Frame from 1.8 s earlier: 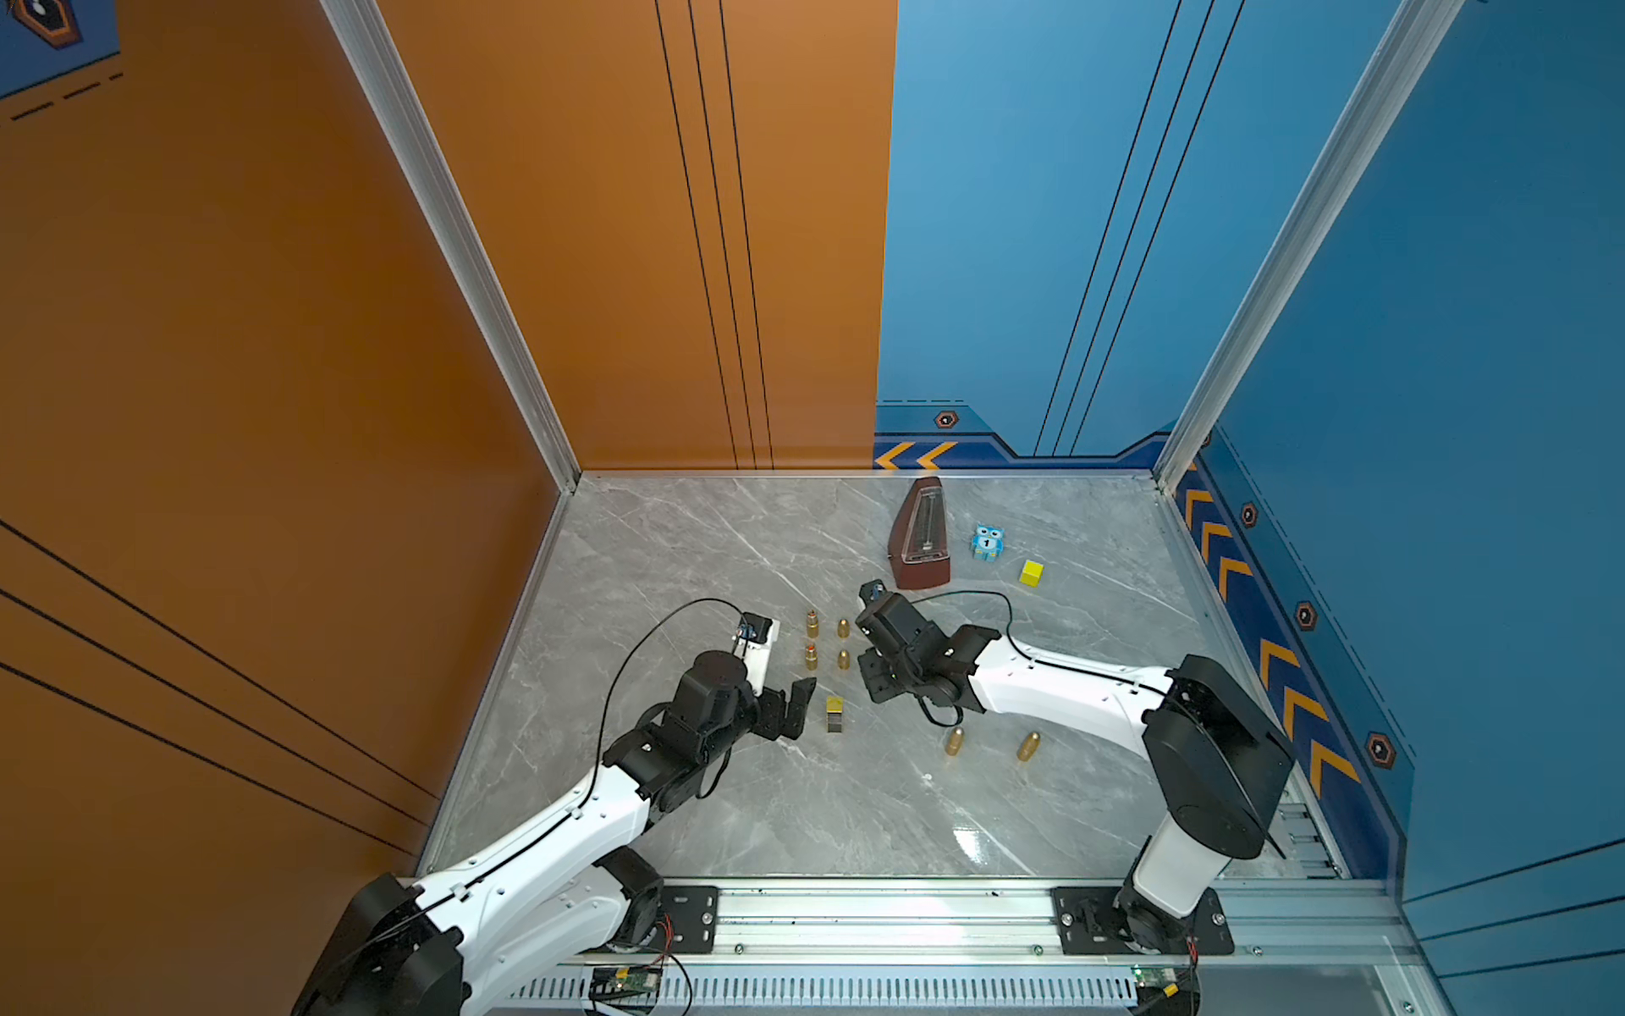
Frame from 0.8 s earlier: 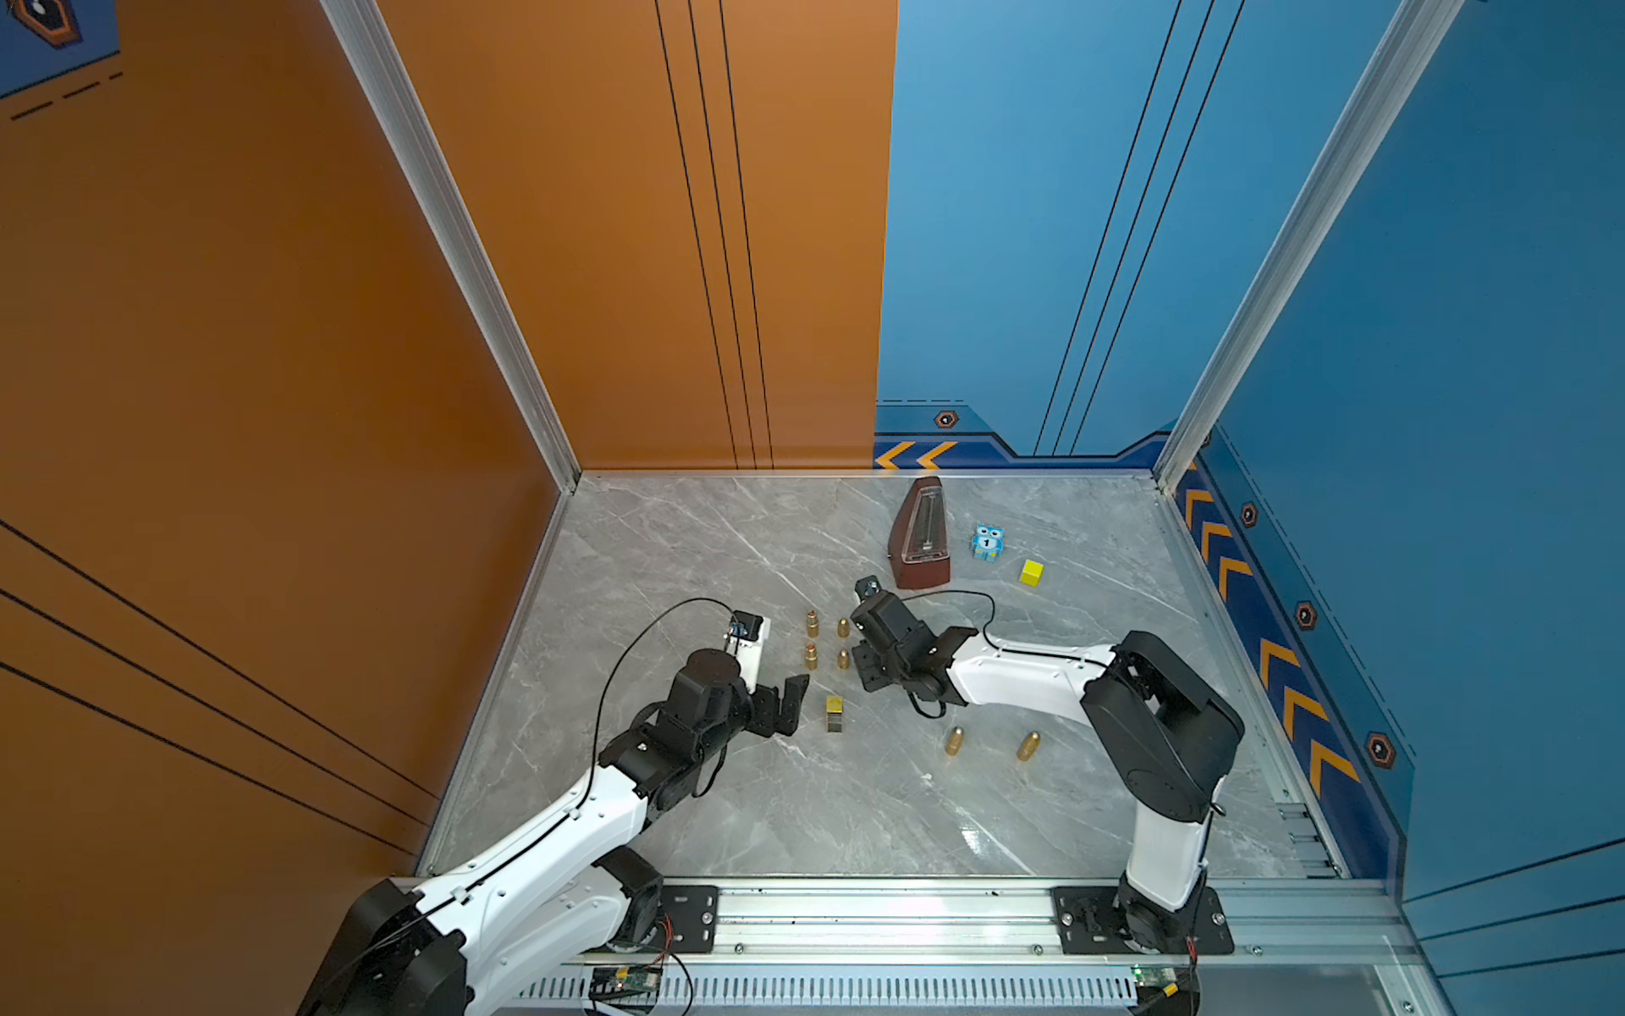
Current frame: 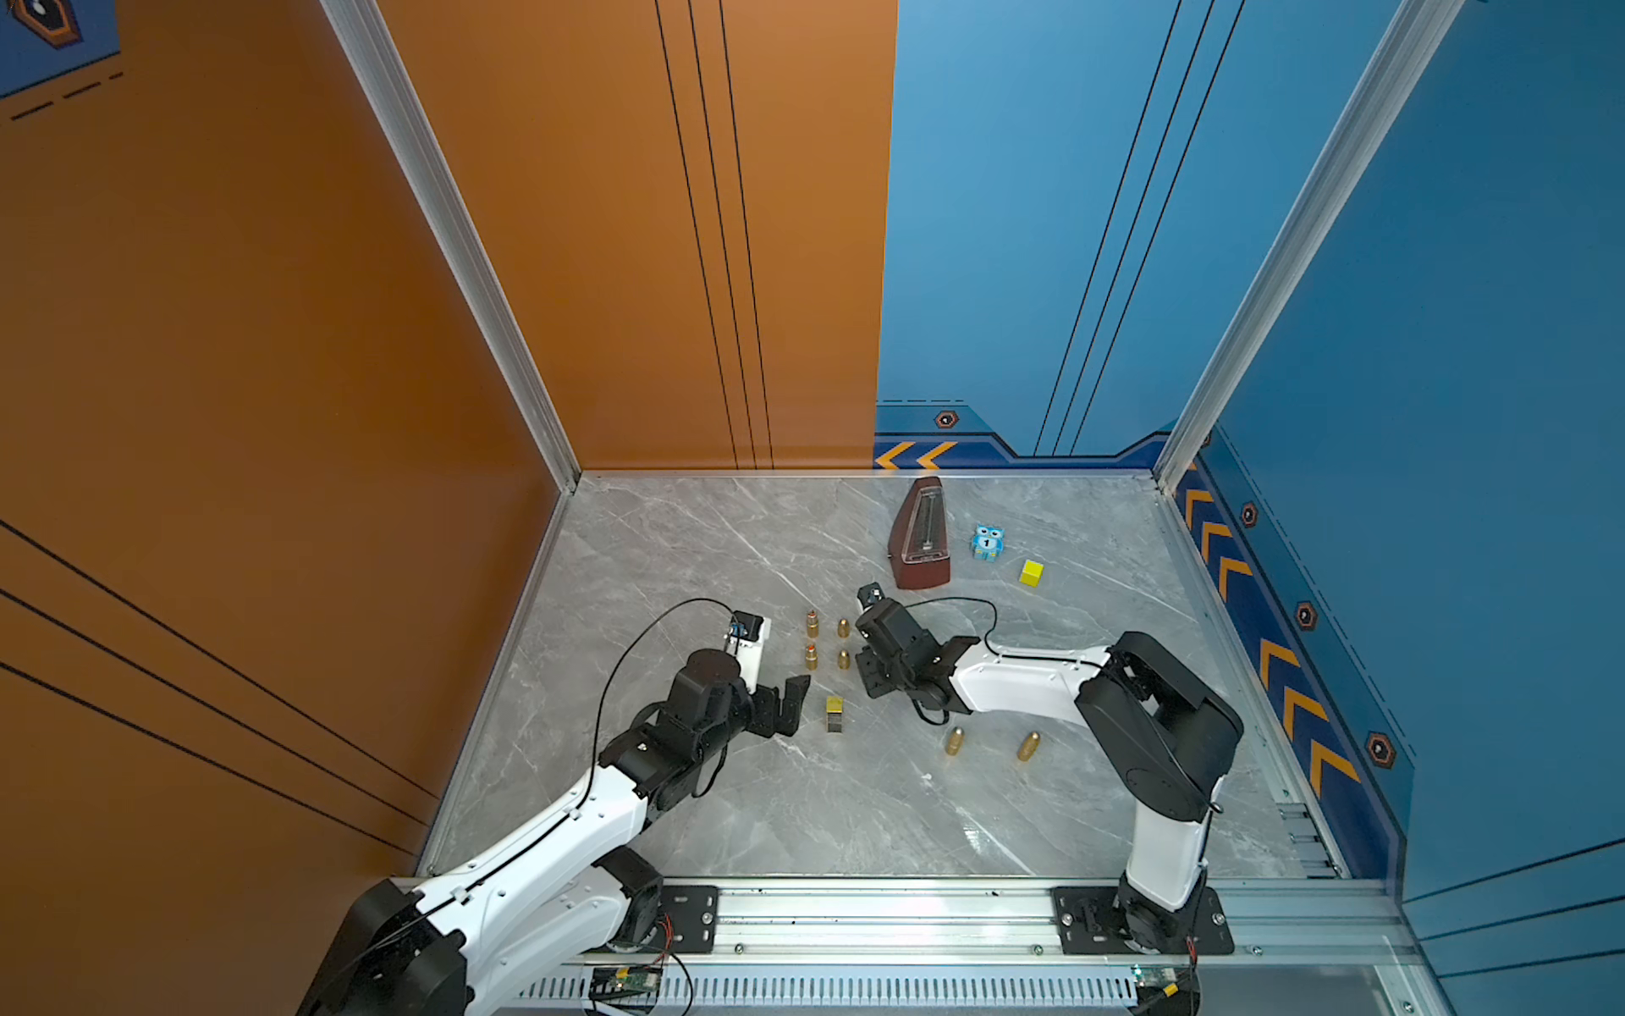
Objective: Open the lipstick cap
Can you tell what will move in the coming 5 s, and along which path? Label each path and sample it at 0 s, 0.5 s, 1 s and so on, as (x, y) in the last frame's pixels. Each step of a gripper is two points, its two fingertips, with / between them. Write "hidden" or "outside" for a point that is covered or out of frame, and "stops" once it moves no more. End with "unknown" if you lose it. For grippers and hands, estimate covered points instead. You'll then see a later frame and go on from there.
gold lipstick base: (952, 744) (952, 744) (952, 744) (952, 744) hidden hidden hidden hidden (921, 718) (897, 712) (891, 707)
gold lipstick cap: (955, 737) (955, 737) (955, 737) hidden hidden hidden hidden hidden hidden (911, 702) (906, 696)
robot's left gripper: (749, 661)/(808, 680) (751, 663)/(809, 682) (759, 664)/(816, 686) (806, 685)/(858, 726) (825, 702)/(874, 751) (827, 700)/(877, 749) (827, 697)/(876, 747) (827, 695)/(876, 746) (840, 688)/(885, 741) (869, 697)/(897, 738) (885, 705)/(899, 726)
robot's right gripper: (870, 658)/(881, 653) (864, 666)/(882, 658) (874, 649)/(902, 639) (925, 683)/(968, 674) (937, 743)/(979, 736) (946, 747)/(971, 743) (948, 742)/(960, 739) (947, 735)/(958, 733) (915, 708)/(926, 707) (897, 709)/(906, 708) (888, 705)/(896, 705)

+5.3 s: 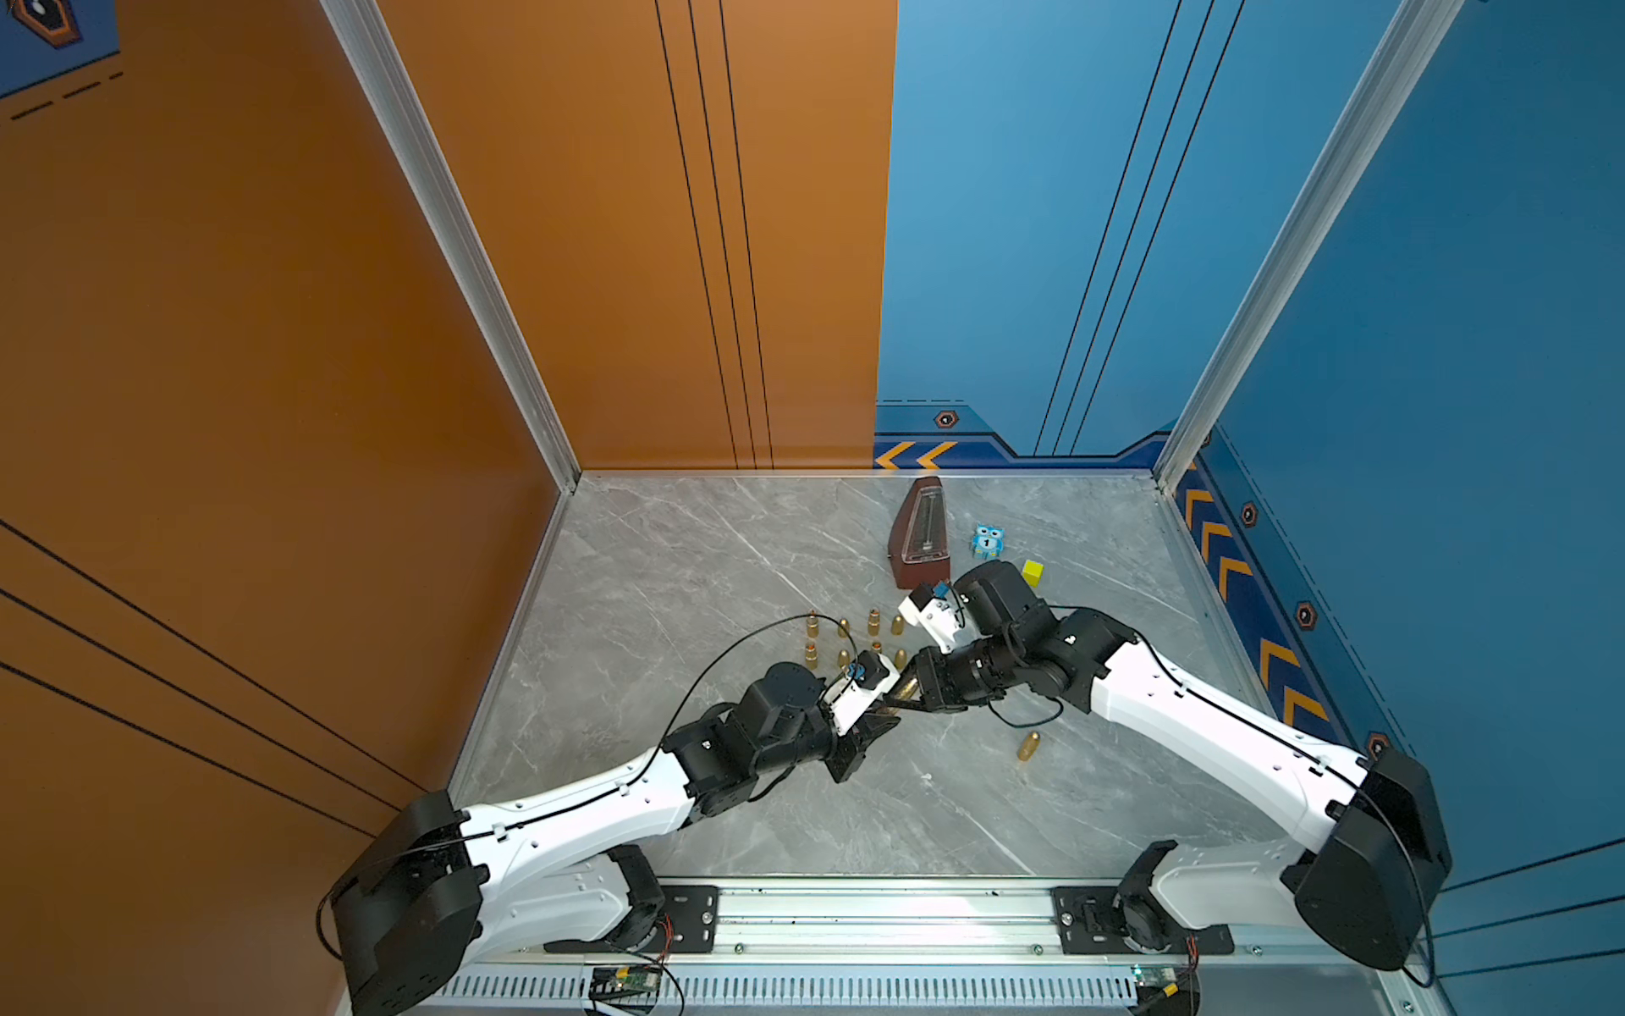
gold lipstick base: (891, 704) (890, 702) (890, 700) (889, 698) (883, 693) (877, 686) (870, 677) (866, 674) (861, 673) (863, 673) (876, 678)
robot's left gripper: (890, 709)/(897, 720) (886, 703)/(893, 714) (886, 706)/(894, 717) (885, 706)/(893, 717) (873, 710)/(881, 720) (865, 699)/(873, 709) (859, 689)/(868, 699) (856, 687)/(865, 696) (851, 686)/(861, 695) (852, 687)/(861, 696) (867, 695)/(876, 705)
robot's right gripper: (886, 701)/(894, 701) (890, 689)/(908, 689) (894, 689)/(904, 689) (896, 686)/(905, 686) (914, 664)/(922, 665) (962, 647)/(973, 649) (976, 658)/(987, 659) (972, 663)/(982, 663) (964, 663)/(978, 662) (958, 663)/(989, 662) (938, 659)/(974, 658)

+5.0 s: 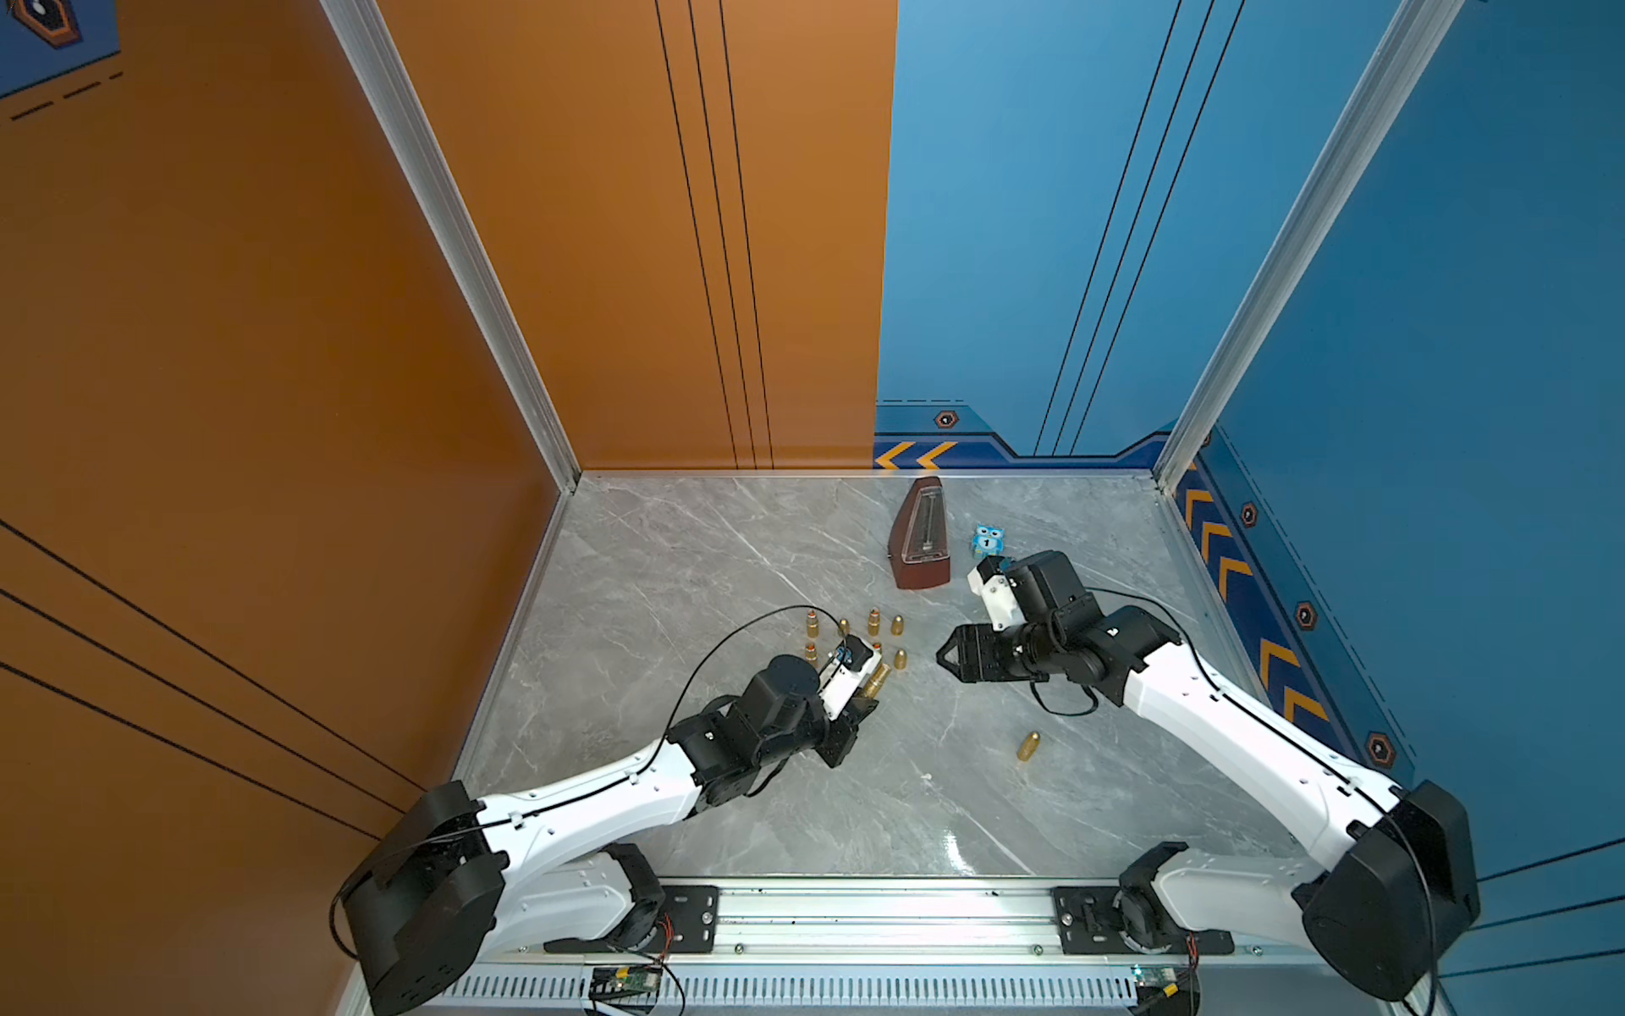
robot's left gripper: (867, 695)/(876, 705) (884, 698)/(893, 708) (887, 700)/(896, 710) (888, 701)/(896, 712) (873, 679)/(906, 718) (841, 664)/(892, 710) (824, 656)/(878, 694) stops
robot's right gripper: (938, 659)/(974, 658) (890, 691)/(919, 688) (885, 692)/(901, 691) (884, 691)/(891, 691) (907, 675)/(917, 674) (942, 651)/(953, 649) (943, 646)/(953, 645) (938, 645)/(948, 645) (936, 651)/(947, 650) (927, 655)/(951, 652) (952, 650)/(989, 647)

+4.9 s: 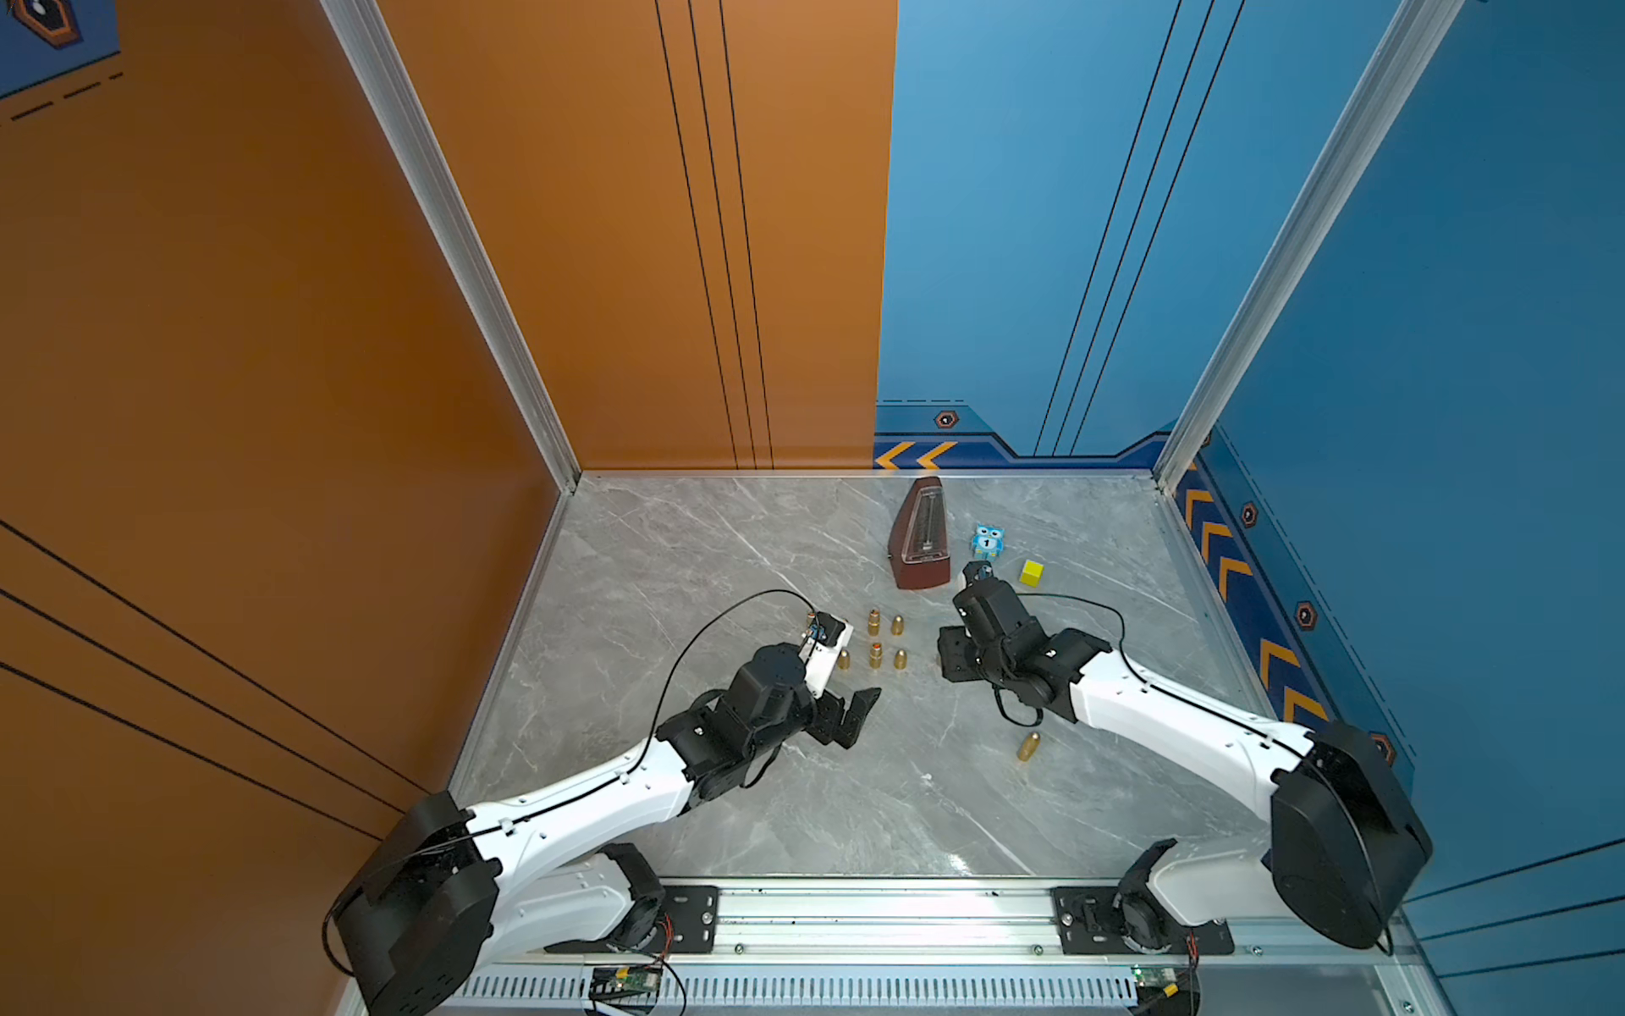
gold lipstick base: (1026, 749) (1026, 749) hidden hidden hidden (988, 724) (950, 718) (925, 711) (920, 705) stops
gold lipstick cap: (1031, 742) (1031, 742) hidden hidden hidden hidden hidden (939, 703) (932, 695) stops
robot's left gripper: (825, 656)/(878, 693) (857, 685)/(906, 734) (877, 702)/(923, 757) (880, 701)/(925, 756) (880, 697)/(926, 752) (879, 694)/(924, 750) (899, 701)/(929, 744) (913, 704)/(931, 731) (919, 708)/(927, 720) (908, 705)/(917, 716) (907, 702)/(915, 714)
robot's right gripper: (940, 645)/(975, 642) (1001, 688)/(1046, 693) (1012, 743)/(1054, 750) (1017, 745)/(1040, 749) (1019, 745)/(1032, 747) (987, 718)/(998, 720) (941, 711)/(950, 712) (917, 710)/(926, 712) (912, 705)/(920, 706) (905, 694)/(924, 697) (906, 692)/(915, 693)

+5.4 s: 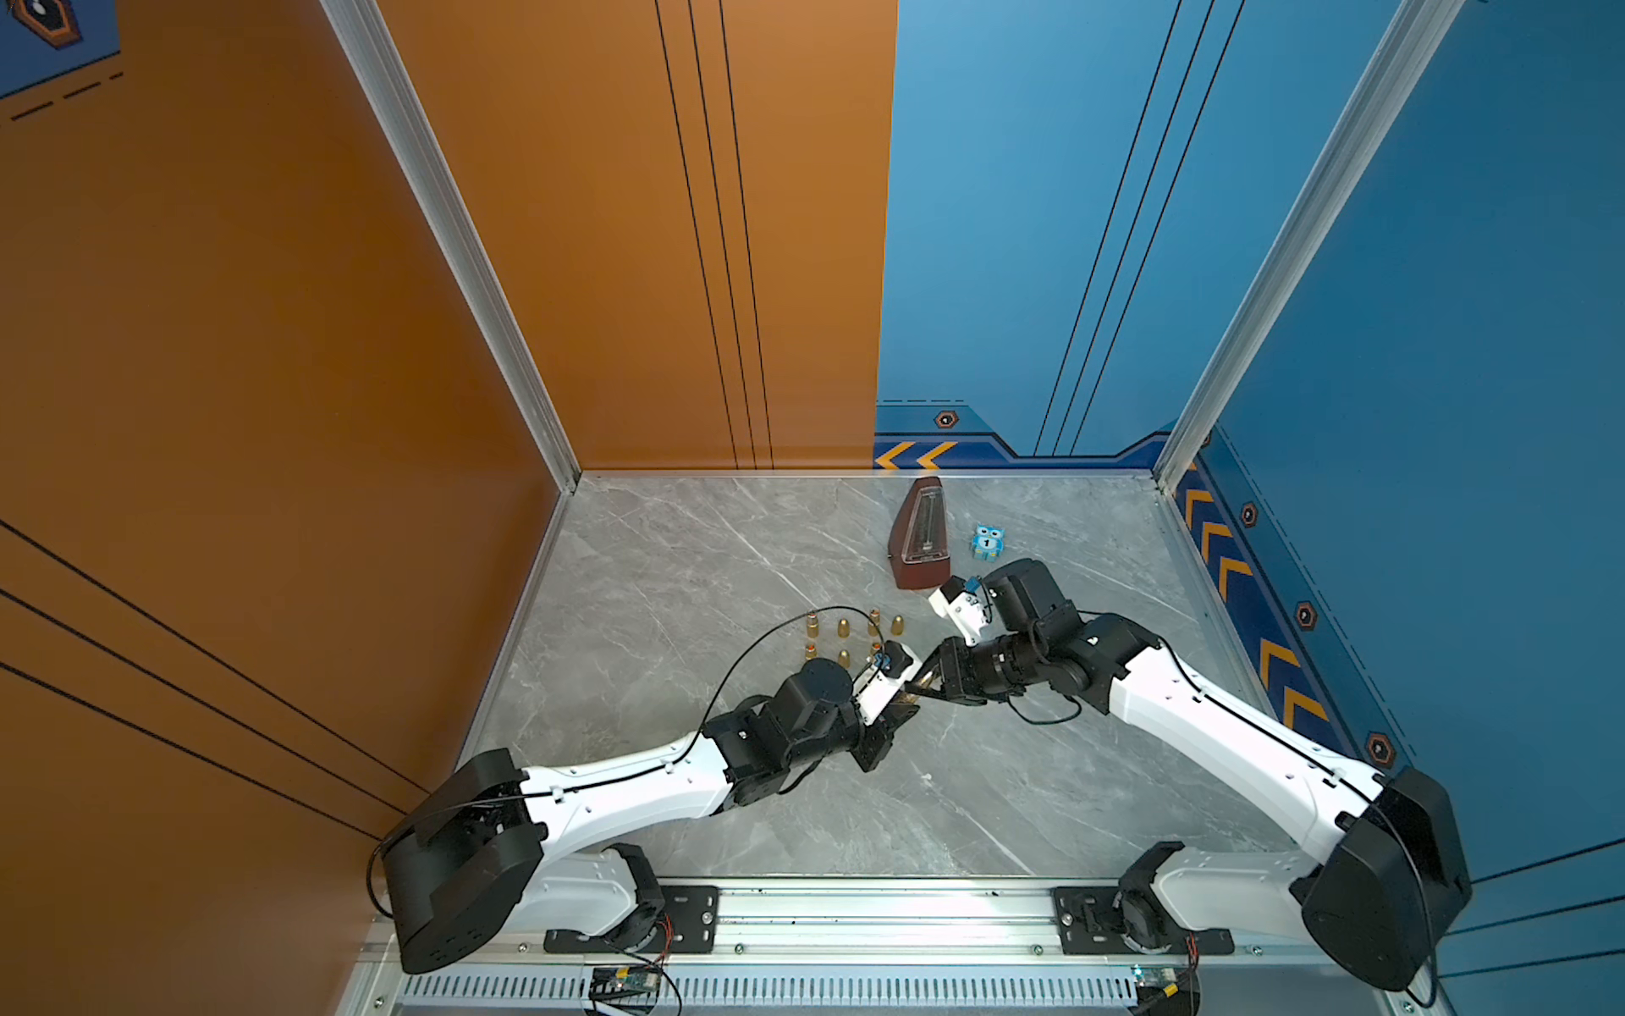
gold lipstick cap: (927, 681) (950, 655) hidden hidden hidden hidden hidden hidden hidden hidden hidden
robot's left gripper: (907, 698)/(916, 709) (902, 694)/(911, 705) (896, 688)/(905, 699) (895, 674)/(905, 684) (898, 673)/(908, 683) (899, 672)/(908, 682) (899, 672)/(908, 682) (908, 678)/(917, 689) (926, 677)/(935, 687) stops
robot's right gripper: (909, 686)/(917, 688) (936, 656)/(944, 658) (1008, 634)/(1019, 637) (1032, 649)/(1042, 653) (1028, 654)/(1039, 658) (1025, 653)/(1039, 658) (1020, 652)/(1044, 660) (1013, 638)/(1046, 649) (945, 666)/(970, 672) (928, 671)/(944, 676) (926, 678)/(935, 681)

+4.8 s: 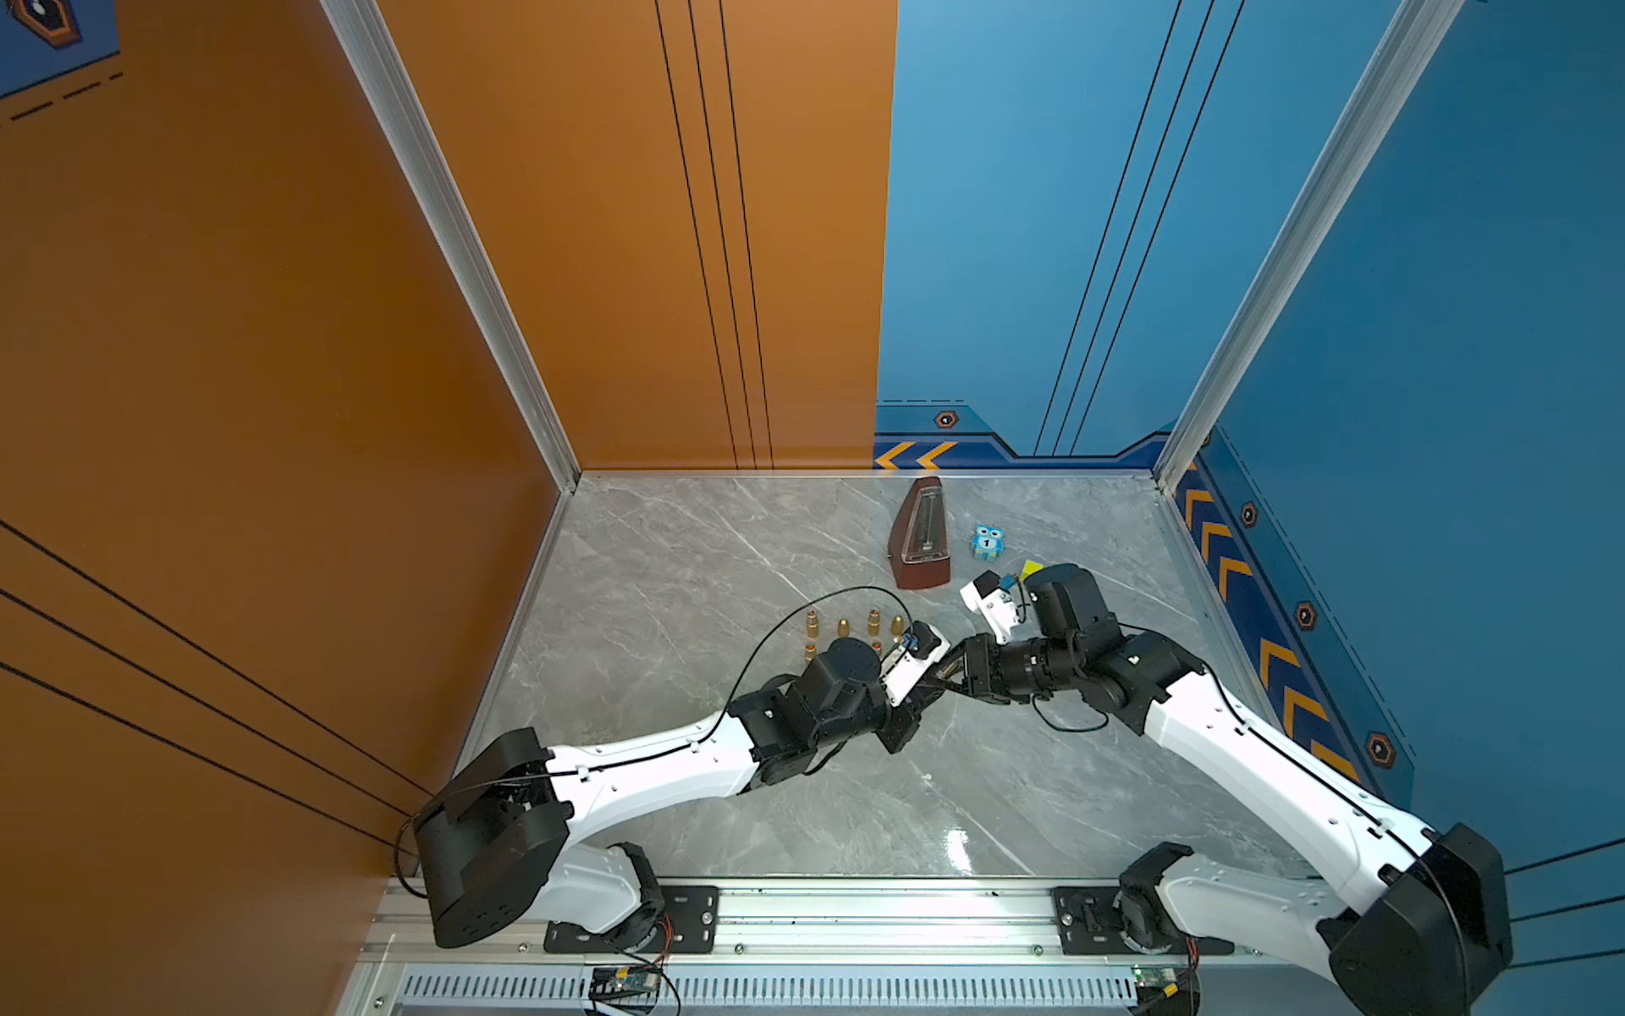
robot's left gripper: (934, 681)/(943, 692) (934, 681)/(943, 693) (928, 667)/(947, 691) (867, 650)/(918, 696) (842, 644)/(895, 681) (836, 642)/(890, 678) (836, 642)/(890, 678) (836, 642)/(890, 678) (831, 649)/(885, 684) (794, 665)/(852, 698) (750, 678)/(813, 703)
robot's right gripper: (925, 677)/(937, 680) (927, 678)/(935, 680) (938, 661)/(947, 662) (987, 639)/(999, 639) (1003, 645)/(1014, 646) (1002, 640)/(1013, 641) (1004, 648)/(1015, 649) (1001, 655)/(1019, 657) (990, 648)/(1023, 653) (913, 667)/(955, 666) (827, 697)/(871, 691)

